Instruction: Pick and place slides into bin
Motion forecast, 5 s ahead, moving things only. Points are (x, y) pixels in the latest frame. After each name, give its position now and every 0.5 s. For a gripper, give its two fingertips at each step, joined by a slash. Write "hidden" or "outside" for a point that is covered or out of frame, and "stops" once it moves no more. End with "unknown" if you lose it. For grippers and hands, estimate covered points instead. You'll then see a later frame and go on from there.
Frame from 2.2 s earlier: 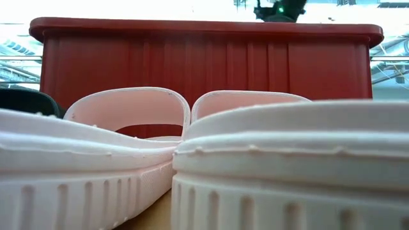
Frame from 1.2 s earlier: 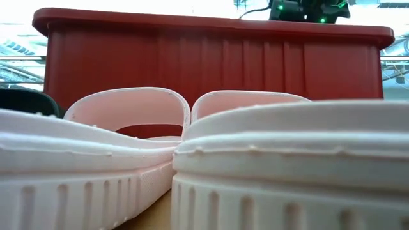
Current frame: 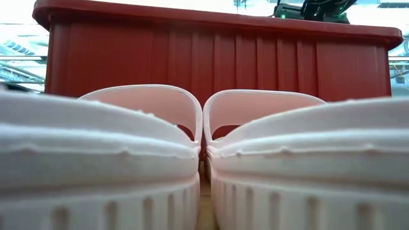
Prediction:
red plastic bin: (217, 83) (221, 83) (234, 82) (246, 82) (250, 82) (250, 82) (250, 82) (250, 82) (250, 82) (246, 83) (226, 85)
right gripper: (317, 70)/(323, 72) (319, 67)/(326, 69) (322, 65)/(328, 66) (320, 61)/(328, 62) (311, 53)/(321, 54) (291, 45)/(300, 46) (265, 34)/(271, 35) (253, 16)/(258, 18) (253, 8)/(256, 9) stops
left gripper: outside outside outside outside outside outside outside (146, 31)/(153, 29) (150, 36)/(158, 34) (156, 44)/(164, 43) (155, 54)/(162, 53)

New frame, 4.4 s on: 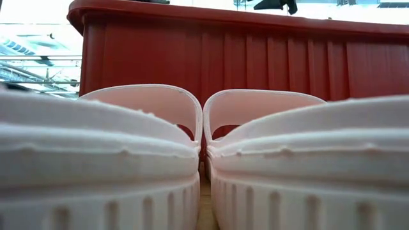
red plastic bin: (250, 82) (230, 85) (210, 87) (203, 88) stops
left gripper: (157, 42)/(164, 41) (155, 52)/(162, 51) (154, 62)/(161, 61) (156, 67)/(162, 66) (159, 58)/(167, 56) (159, 24)/(164, 23) outside outside outside outside outside

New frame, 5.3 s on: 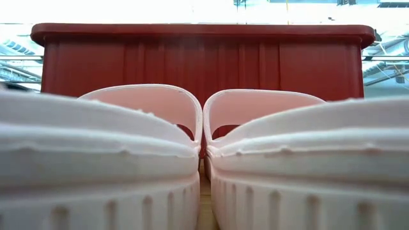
right gripper: outside (242, 72)/(258, 70) (241, 95)/(254, 93) (240, 117)/(250, 117) (239, 130)/(248, 132) outside outside outside outside outside outside

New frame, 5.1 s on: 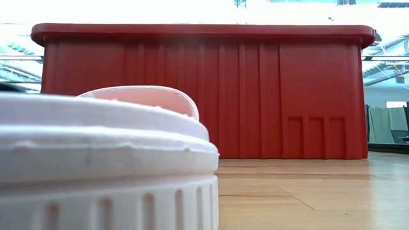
right gripper: outside (221, 27)/(228, 27) (223, 46)/(230, 46) (224, 65)/(231, 65) (224, 77)/(230, 77) (225, 83)/(231, 83) (228, 88)/(234, 88) (227, 89)/(233, 89) (226, 89)/(233, 89) (225, 94)/(234, 94) (224, 99)/(235, 99)

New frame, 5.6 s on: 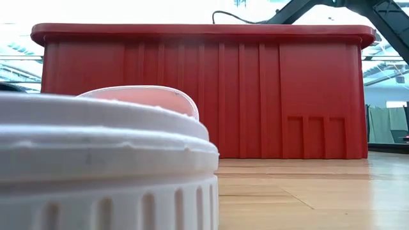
right gripper: (222, 105)/(236, 105) (219, 98)/(235, 98) (216, 86)/(230, 86) (242, 51)/(251, 51) outside outside outside outside outside outside outside

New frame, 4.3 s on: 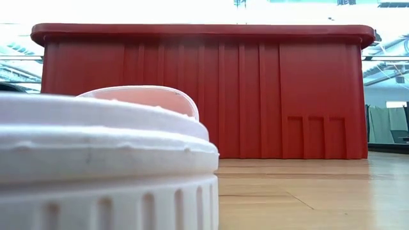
pink slide sandal: (107, 160) (107, 160) (107, 160) (107, 160) (107, 160) (108, 158) (145, 149) (199, 132) (181, 90) (153, 42) hidden
right gripper: outside outside outside outside (173, 53)/(179, 73) (161, 79)/(170, 91) (155, 103)/(165, 112) (160, 111)/(164, 119) (166, 67)/(170, 75) (175, 8)/(180, 15) outside

